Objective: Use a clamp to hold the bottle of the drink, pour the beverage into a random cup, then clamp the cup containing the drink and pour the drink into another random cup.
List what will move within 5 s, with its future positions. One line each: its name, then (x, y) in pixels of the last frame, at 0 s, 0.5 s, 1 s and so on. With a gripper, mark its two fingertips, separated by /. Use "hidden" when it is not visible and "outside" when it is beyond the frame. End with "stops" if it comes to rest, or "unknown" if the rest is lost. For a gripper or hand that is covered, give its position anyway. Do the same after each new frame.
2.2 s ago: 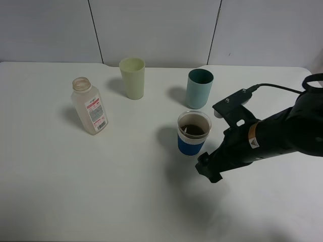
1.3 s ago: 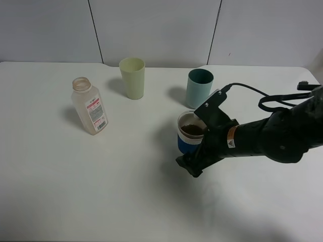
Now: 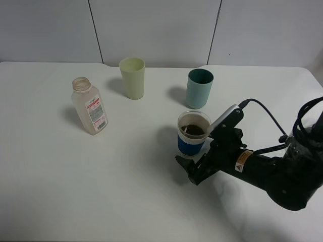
clear cup with blue sleeve: (193, 133) (191, 134) (191, 135) (196, 133) (216, 114) (241, 90) (265, 67) (252, 46) (235, 41) (223, 40) (223, 44)
black robot gripper: (177, 157)/(209, 139) (176, 152)/(205, 137) (177, 148)/(202, 136) (181, 146)/(207, 134) (199, 127)/(226, 117) (223, 103)/(249, 93) (248, 78)/(271, 69) (237, 59)/(260, 51) (223, 54)/(245, 46) (214, 53)/(235, 44) (212, 56)/(234, 47)

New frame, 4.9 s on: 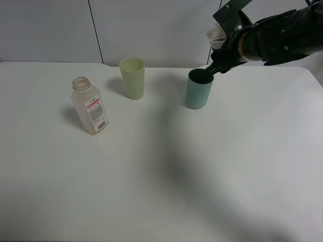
clear cup with blue sleeve: (223, 44) (223, 45) (223, 45) (224, 44) (224, 41) (225, 40) stops
black robot gripper: (212, 56)/(234, 47) (212, 57)/(234, 47) (214, 59)/(234, 45) (216, 60)/(234, 42) (217, 60)/(234, 39) (219, 60)/(233, 36) (222, 61)/(232, 33) (224, 61)/(231, 32) (225, 62)/(230, 31) stops

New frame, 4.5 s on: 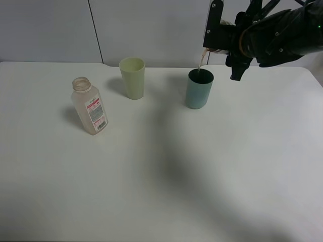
clear cup with blue sleeve: (227, 38) (227, 38) (227, 38) (228, 38) (228, 38) (227, 39) (227, 40) (227, 41) (227, 40) (226, 37) (216, 32)
black robot gripper: (227, 62)/(230, 31) (227, 62)/(229, 30) (228, 62)/(229, 30) (229, 63)/(228, 30) (231, 63)/(227, 30) (232, 63)/(226, 30) (234, 63)/(224, 31) (235, 64)/(223, 32) (232, 63)/(225, 31) (224, 58)/(231, 33) (202, 44)/(225, 35)

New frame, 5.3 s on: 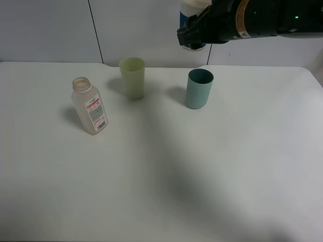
clear cup with blue sleeve: (195, 24) (151, 22) (144, 58) (143, 95) (142, 110) (142, 121) (141, 121) (142, 123) (143, 124) (145, 125) (146, 125)
black robot gripper: (179, 33)/(203, 27) (133, 33)/(161, 27) (128, 74)/(154, 65) (131, 110)/(154, 100) (133, 125)/(154, 114) (134, 136)/(154, 124) (133, 136)/(154, 124) (130, 140)/(159, 122) (128, 133)/(160, 115) (135, 114)/(167, 97) (199, 79)/(225, 65)

